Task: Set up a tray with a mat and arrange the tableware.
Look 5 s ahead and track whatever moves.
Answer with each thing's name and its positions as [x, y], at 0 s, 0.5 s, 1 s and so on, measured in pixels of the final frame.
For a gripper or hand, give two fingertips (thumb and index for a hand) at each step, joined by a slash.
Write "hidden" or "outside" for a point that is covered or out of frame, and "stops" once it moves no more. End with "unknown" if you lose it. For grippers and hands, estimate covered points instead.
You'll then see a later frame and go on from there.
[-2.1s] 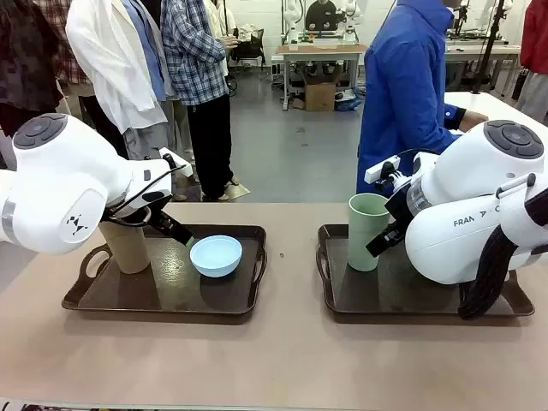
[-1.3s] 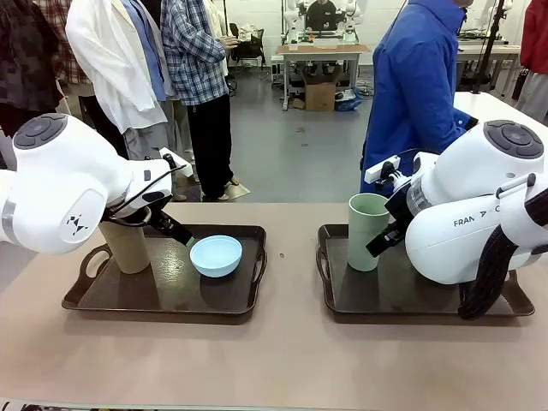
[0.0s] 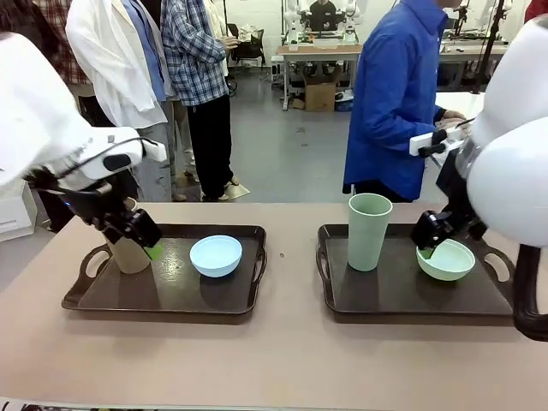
beige cloth mat: [467, 140] [467, 139] [422, 146] [353, 152] [283, 150] [230, 152] [201, 166] [186, 178] [178, 180] [176, 177] [182, 176]
hand on the left: [458, 134]/[462, 142] [454, 128]/[453, 140] [406, 131]/[407, 142] [342, 135]/[335, 145] [279, 131]/[275, 136] [232, 133]/[239, 133] [197, 144]/[204, 144] [174, 158]/[170, 164] [158, 164]/[149, 170] [155, 161]/[146, 167] [161, 161]/[152, 168]
hand on the right: [456, 122]/[467, 122] [455, 123]/[467, 127] [431, 133]/[439, 142] [373, 142]/[380, 151] [303, 144]/[308, 154] [245, 152]/[245, 163] [220, 167]/[221, 178] [214, 171]/[221, 181] [208, 167]/[216, 177] [207, 165]/[216, 174] [212, 160]/[220, 171]
robot's left gripper: [156, 255]/[120, 240] [131, 204]/[99, 207] [84, 202]/[64, 222] [58, 210]/[41, 239] stops
robot's right gripper: [470, 238]/[424, 254] [496, 220]/[452, 219] outside/[545, 206] outside outside outside stops

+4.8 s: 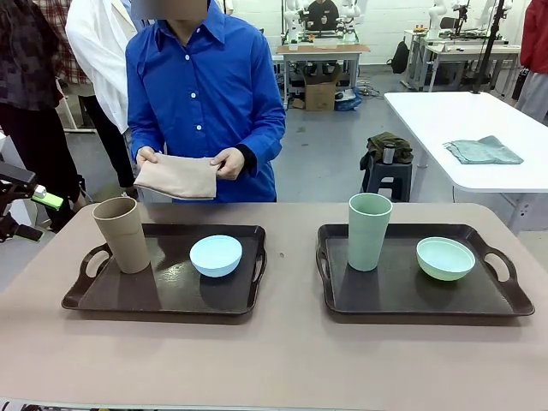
beige cloth mat: [177, 177] [188, 175] [208, 164] [211, 164] [214, 162] [213, 162] [213, 161] [216, 169] [213, 170] [212, 162] [210, 154]
hand on the left: [156, 161]/[147, 167] [168, 162]/[160, 169] [189, 178]/[190, 191] [193, 144]/[201, 166] [192, 127]/[202, 148] [194, 126]/[205, 146] [196, 126]/[207, 145] [192, 128]/[203, 144] [191, 129]/[203, 141] [175, 124]/[180, 135] [159, 118]/[158, 129]
hand on the right: [211, 163]/[217, 173] [215, 155]/[224, 168] [212, 128]/[215, 139] [204, 125]/[208, 136] [197, 127]/[196, 137] [199, 125]/[203, 135] [200, 124]/[207, 134] [196, 129]/[203, 134] [206, 129]/[208, 135] [235, 127]/[235, 135] [264, 125]/[263, 135]
robot's left gripper: [58, 207]/[41, 237] [58, 207]/[41, 237] [57, 207]/[40, 236] [34, 211]/[20, 209] [14, 204]/[21, 191] [59, 176]/[61, 163] [52, 179]/[54, 167] [40, 185]/[50, 168] [43, 203]/[68, 177] [68, 210]/[90, 188] [69, 209]/[92, 188]
robot's right gripper: outside outside outside [541, 243]/[517, 236] [407, 193]/[369, 189] [353, 159]/[308, 151] [350, 157]/[305, 148] [345, 175]/[301, 168] [305, 198]/[263, 191] [285, 220]/[247, 212] [285, 215]/[247, 207]

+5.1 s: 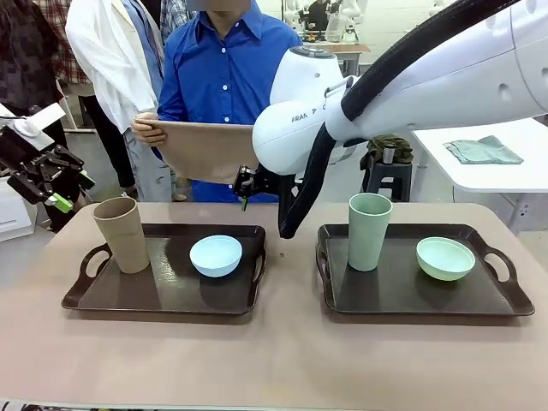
brown cup: [123, 235] [123, 235] [123, 235] [123, 235] [123, 235] [127, 234] [129, 234] [129, 233] [128, 232] [111, 208] [104, 189]
light blue bowl: [216, 255] [216, 255] [216, 255] [216, 255] [216, 255] [216, 255] [216, 255] [214, 254] [213, 254] [195, 230] [187, 214]
beige cloth mat: [210, 152] [199, 146] [197, 143] [201, 142] [205, 143] [216, 130] [214, 147] [207, 146] [200, 146] [199, 150] [209, 150]
hand on the left: [156, 117]/[153, 128] [144, 98]/[147, 107] [155, 89]/[159, 97] [181, 87]/[183, 95] [198, 88]/[201, 98] [190, 111]/[194, 120] [181, 90]/[185, 99] [185, 91]/[185, 100] [189, 93]/[184, 102] [186, 101]/[182, 109] [166, 96]/[165, 107]
hand on the right: [270, 125]/[268, 134] outside outside outside [205, 91]/[201, 96] [218, 81]/[213, 86] [218, 107]/[228, 110] [208, 102]/[210, 108] [198, 96]/[193, 105] [204, 98]/[197, 106] outside
robot's left gripper: [69, 209]/[92, 188] [62, 224]/[86, 200] [77, 243]/[97, 220] [85, 243]/[105, 222] [97, 245]/[119, 224] [113, 244]/[134, 224] [129, 239]/[134, 234] [125, 240]/[135, 231] [118, 244]/[137, 225] [98, 218]/[118, 196] [110, 205]/[129, 180]
robot's right gripper: [283, 217]/[245, 209] [259, 245]/[221, 239] [257, 254]/[219, 249] [255, 260]/[217, 256] [258, 259]/[221, 255] [254, 259]/[223, 256] [247, 260]/[231, 259] [240, 259]/[237, 259] [240, 257]/[238, 257] [222, 231]/[220, 230] [220, 214]/[218, 214]

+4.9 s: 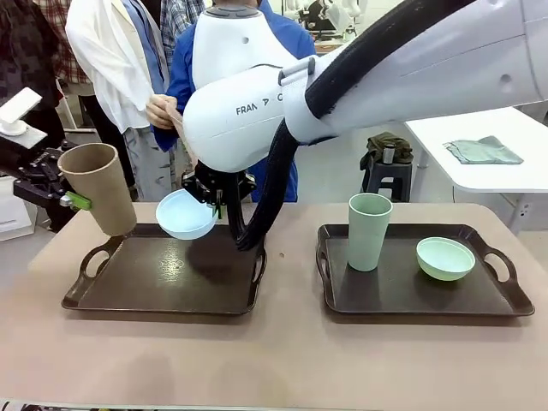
brown cup: [100, 188] [118, 190] [111, 189] stops
beige cloth mat: [210, 152] [205, 140] [195, 137] [187, 176] [176, 223] [167, 241] [164, 290] [163, 288] [164, 285] stops
hand on the left: [174, 102]/[171, 112] [134, 72]/[141, 84] [121, 53]/[129, 67] [110, 129]/[104, 140] [86, 223]/[93, 235] [51, 242]/[49, 259] [56, 283]/[52, 309] [93, 242]/[90, 259] [123, 214]/[120, 225] [148, 203]/[143, 212] [170, 197]/[166, 207]
hand on the right: outside outside outside outside [272, 225]/[266, 238] [266, 243]/[256, 256] [237, 285]/[251, 315] [260, 244]/[262, 263] [271, 220]/[268, 233] [277, 210]/[276, 221] [284, 203]/[287, 211]
robot's left gripper: [94, 205]/[115, 179] [107, 205]/[126, 180] [102, 205]/[121, 180] stops

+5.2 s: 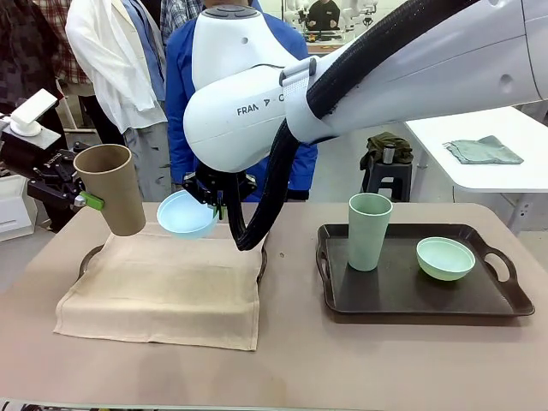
brown cup: [111, 189] [116, 211] [125, 216] [132, 223] [136, 230] [138, 234] stops
light blue bowl: [188, 215] [197, 229] [202, 240] [207, 248] [210, 252] [212, 256] stops
hand on the left: [179, 195]/[175, 205] [169, 197]/[164, 205] [170, 199]/[165, 207] [175, 199]/[170, 207] [182, 198]/[176, 207] [183, 199]/[177, 208] outside outside outside [473, 150]/[472, 161] [494, 152]/[496, 161]
hand on the right: [287, 199]/[291, 207] [282, 199]/[285, 207] [282, 200]/[285, 208] [283, 200]/[287, 208] [287, 199]/[291, 207] [289, 198]/[295, 205] outside outside outside [420, 133]/[430, 129] [446, 134]/[458, 133]
robot's left gripper: [102, 205]/[122, 180] [107, 225]/[127, 204] [118, 233]/[137, 213] [122, 235]/[140, 214] [127, 244]/[144, 222] [126, 249]/[144, 226] [122, 252]/[137, 231] [94, 256]/[106, 238] [90, 222]/[81, 208] [89, 199]/[62, 185] [87, 200]/[61, 187]
robot's right gripper: [220, 216]/[218, 216] [226, 235]/[225, 235] [230, 250]/[229, 250] [235, 248]/[233, 248] [238, 256]/[236, 256] [250, 256]/[224, 255] [245, 250]/[219, 249] [248, 229]/[218, 227] [286, 221]/[254, 223] [311, 216]/[274, 217] [311, 217]/[275, 218]

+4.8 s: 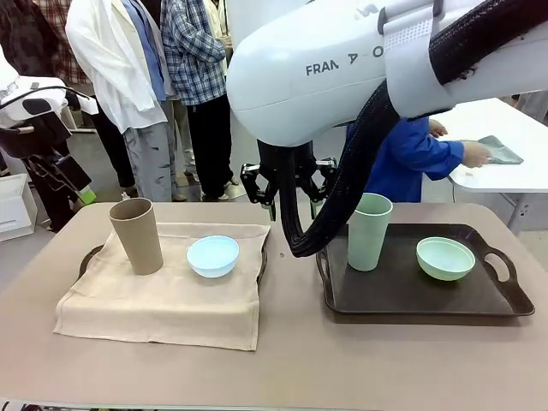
teal cloth mat: [483, 151] [485, 151] [484, 147] [483, 142] [451, 149] hidden [382, 163] [389, 171] [396, 180] stops
hand on the left: [488, 152]/[491, 161] [502, 152]/[504, 161] [495, 144]/[498, 155] [469, 137]/[473, 145] [416, 139]/[417, 149] [361, 140]/[360, 151] [354, 148]/[350, 159] [361, 156]/[356, 165] [368, 164]/[361, 172] stops
hand on the right: [436, 135]/[447, 134] [462, 131]/[474, 132] [476, 133]/[488, 136] [474, 124]/[486, 129] [454, 134]/[463, 134] outside [402, 151]/[413, 156] [413, 160]/[425, 166] [424, 168]/[437, 176] stops
robot's left gripper: [88, 200]/[62, 186] [88, 200]/[62, 187] [88, 200]/[62, 187] [88, 200]/[62, 187] [89, 207]/[64, 196] [94, 186]/[74, 197] [85, 149]/[71, 177] [86, 149]/[71, 177] [77, 134]/[71, 175] [65, 143]/[62, 190] [77, 151]/[70, 194]
robot's right gripper: [312, 216]/[275, 217] [311, 217]/[274, 218] [311, 216]/[275, 218] [311, 216]/[274, 218] [327, 210]/[287, 211] [410, 209]/[362, 189] [492, 219]/[450, 180] [489, 218]/[446, 180] outside/[526, 158] outside outside

